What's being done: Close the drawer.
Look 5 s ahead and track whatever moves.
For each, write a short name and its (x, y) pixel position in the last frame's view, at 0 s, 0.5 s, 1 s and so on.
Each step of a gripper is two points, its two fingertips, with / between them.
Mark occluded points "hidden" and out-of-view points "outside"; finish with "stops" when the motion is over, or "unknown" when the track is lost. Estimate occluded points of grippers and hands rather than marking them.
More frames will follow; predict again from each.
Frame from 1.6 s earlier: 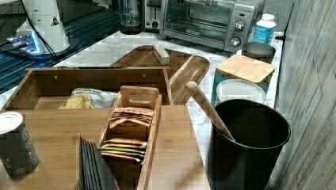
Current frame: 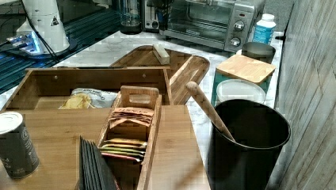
wooden drawer: (93, 96) (93, 96) (93, 96) (93, 96) (93, 96) (92, 99) (87, 114) (81, 130) hidden hidden hidden
robot gripper: (163, 30)/(164, 29) (149, 43)/(150, 41) (136, 52)/(138, 50) (125, 59)/(127, 57) (113, 67)/(114, 65) (103, 76)/(104, 74) (105, 88)/(106, 85) (106, 100)/(107, 97) (106, 104)/(107, 101) (105, 107)/(106, 104) (105, 109)/(106, 105)

